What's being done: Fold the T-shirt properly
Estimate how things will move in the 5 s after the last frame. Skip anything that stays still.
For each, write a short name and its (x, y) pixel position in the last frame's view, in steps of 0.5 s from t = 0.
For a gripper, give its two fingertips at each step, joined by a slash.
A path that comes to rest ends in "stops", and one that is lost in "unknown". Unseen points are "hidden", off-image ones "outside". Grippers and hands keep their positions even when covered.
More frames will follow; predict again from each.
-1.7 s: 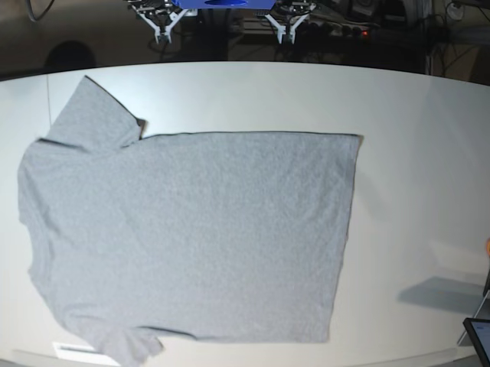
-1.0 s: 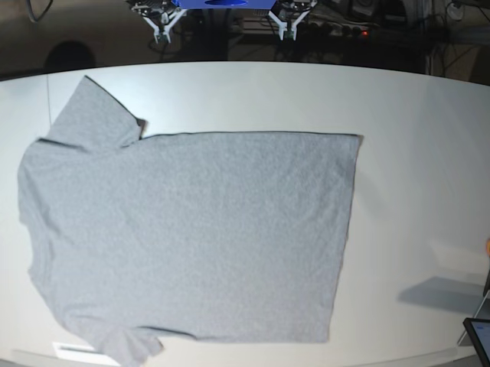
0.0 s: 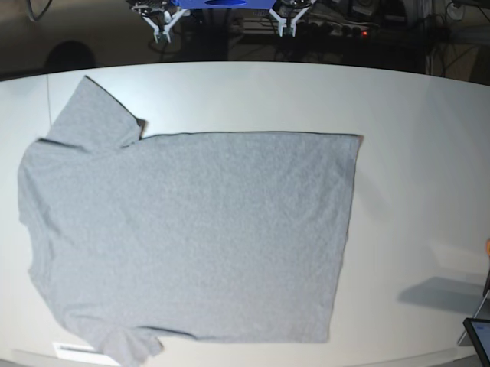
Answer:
robot's left gripper: (276, 3)/(274, 3) (287, 4)/(287, 4) (322, 21)/(322, 21) (357, 29)/(357, 29) (367, 56)/(367, 56) (373, 79)/(373, 79) (409, 100)/(409, 100) (408, 109)/(408, 109) stops
robot's right gripper: (186, 11)/(172, 11) (177, 6)/(175, 6) (139, 13)/(138, 13) (97, 25)/(96, 25) (66, 55)/(65, 55) (76, 77)/(75, 77) (87, 92)/(65, 92) (60, 91)/(42, 87) (68, 90)/(51, 86) (88, 89)/(71, 85) (87, 89)/(72, 84)

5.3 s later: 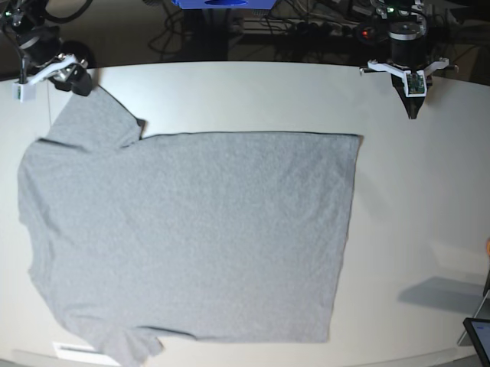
robot's left gripper: (411, 111)/(410, 111) (411, 112)/(411, 112) (409, 106)/(409, 106) (417, 119)/(404, 122) (389, 139)/(375, 145) (376, 129)/(364, 136) (356, 141)/(343, 147) (350, 144)/(337, 149) (347, 149)/(346, 150) (345, 145)/(344, 145) (344, 149)/(343, 149)
robot's right gripper: (85, 91)/(70, 86) (103, 94)/(88, 90) (98, 89)/(94, 89) (97, 90)/(96, 90) (97, 90)/(96, 90) (97, 90)/(96, 90) (98, 91)/(97, 91) (98, 91)/(97, 91) (98, 91)/(97, 91) (95, 92)/(94, 92) (81, 110)/(80, 110)

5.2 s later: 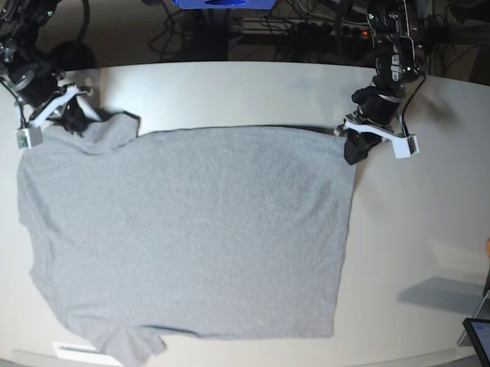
grey T-shirt: (185, 227) (188, 232) (191, 233) (193, 235) (195, 241) (194, 246) (193, 251) (193, 255) (192, 257) stops
robot's left gripper: (344, 158)/(343, 158) (359, 164)/(358, 164) (364, 157)/(363, 157) (361, 156)/(361, 156) (359, 160)/(359, 160) (366, 178)/(365, 179) (371, 193)/(370, 194) (349, 194)/(348, 194) (369, 200)/(368, 201) (372, 205)/(372, 206) (369, 211)/(369, 211)
robot's right gripper: (80, 127)/(79, 127) (70, 162)/(69, 162) (83, 186)/(82, 186) (85, 210)/(83, 210) (81, 226)/(80, 226) (92, 235)/(91, 235) (84, 239)/(83, 239) (73, 246)/(72, 246) (73, 247)/(72, 247) (74, 247)/(73, 247) (88, 242)/(87, 242)

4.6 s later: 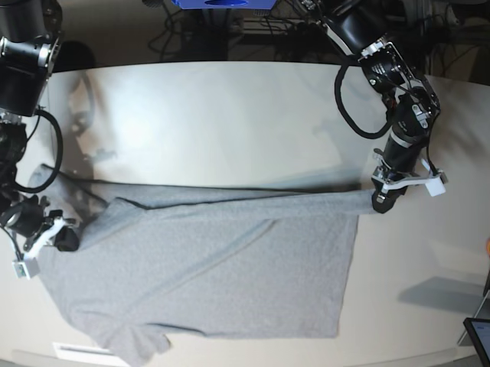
grey T-shirt: (193, 259) (193, 259) (193, 259) (193, 259) (193, 259) (193, 259) (193, 259) (192, 257) (194, 248) (197, 233) (197, 222)
robot's left gripper: (374, 209)/(374, 210) (370, 213)/(369, 214) (370, 210)/(369, 211) (389, 214)/(382, 227) (406, 222)/(384, 229) (385, 223)/(364, 227) (370, 200)/(351, 204) (361, 195)/(341, 197) (365, 175)/(345, 176) (377, 162)/(357, 161) (395, 148)/(374, 148)
robot's right gripper: (73, 247)/(72, 247) (89, 239)/(88, 239) (87, 237)/(86, 237) (95, 249)/(74, 247) (93, 226)/(67, 232) (96, 217)/(70, 222) (99, 207)/(74, 211) (100, 201)/(75, 205) (100, 193)/(76, 197) (99, 175)/(74, 181) (100, 155)/(74, 162)

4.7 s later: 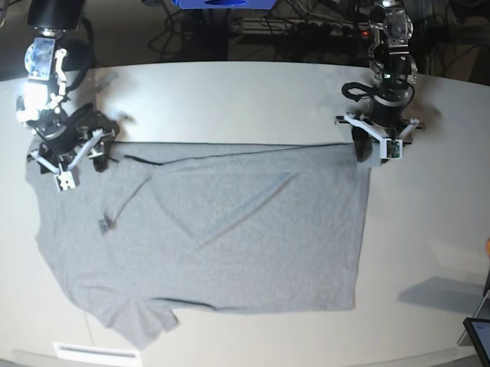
grey T-shirt: (198, 226) (196, 219) (195, 212) stops
robot's left gripper: (379, 155)/(358, 154) (398, 142)/(378, 142) (397, 136)/(376, 135) (397, 133)/(376, 132) (414, 137)/(391, 137) (380, 173)/(358, 172) (383, 183)/(361, 183) (400, 167)/(377, 166) (428, 142)/(406, 144) stops
robot's right gripper: (99, 166)/(74, 172) (101, 150)/(75, 156) (97, 134)/(71, 141) (95, 141)/(69, 148) (95, 142)/(68, 149) (95, 141)/(69, 148) (93, 141)/(66, 149) (90, 150)/(61, 159) (135, 123)/(107, 137) (135, 129)/(107, 142) (133, 126)/(112, 137)

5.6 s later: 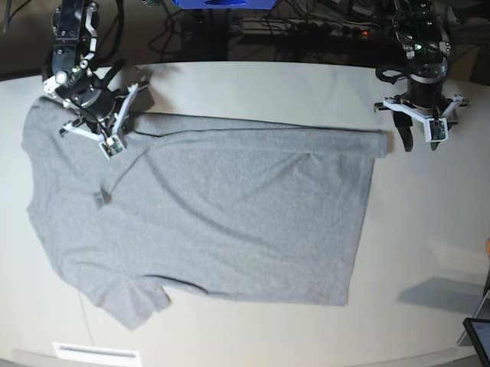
robot's right gripper: (122, 133)/(122, 133) (132, 151)/(132, 151) (121, 133)/(103, 140) (139, 131)/(115, 140) (145, 131)/(121, 139) (128, 129)/(126, 130) (129, 130)/(107, 139) (123, 133)/(112, 137) (128, 134)/(106, 143) (120, 136)/(107, 142) (117, 145)/(116, 146)

